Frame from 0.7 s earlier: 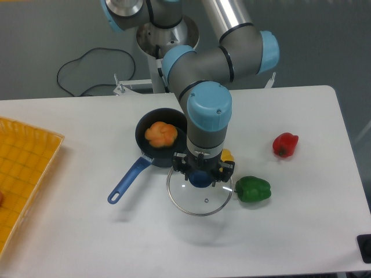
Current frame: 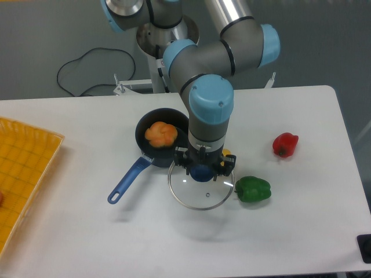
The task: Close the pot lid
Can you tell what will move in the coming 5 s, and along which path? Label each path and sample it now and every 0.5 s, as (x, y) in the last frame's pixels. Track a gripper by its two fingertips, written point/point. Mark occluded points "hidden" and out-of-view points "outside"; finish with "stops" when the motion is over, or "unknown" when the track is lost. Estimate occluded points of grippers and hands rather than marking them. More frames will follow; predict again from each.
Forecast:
glass pot lid with blue knob: (201, 184) (192, 172) (180, 162) (168, 151) (164, 141) (164, 137) (164, 134) stops
gripper: (211, 178)/(193, 174) (206, 162)/(189, 157) (187, 159)/(171, 153) (173, 147)/(158, 141) (171, 137)/(156, 130) (170, 134)/(157, 128) (171, 131)/(157, 125) stops

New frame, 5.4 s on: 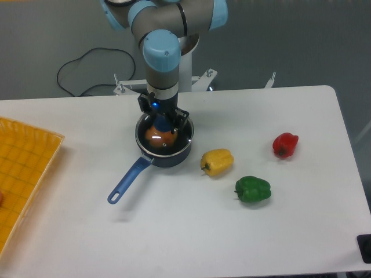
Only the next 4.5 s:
gripper: (171, 130)/(157, 124) (171, 131)/(158, 124) (171, 131)/(157, 124) (171, 131)/(157, 124) (173, 132)/(156, 123) (175, 133)/(154, 122) (178, 133)/(152, 120) (186, 130)/(159, 119) (226, 126)/(193, 119) (276, 131)/(247, 115)

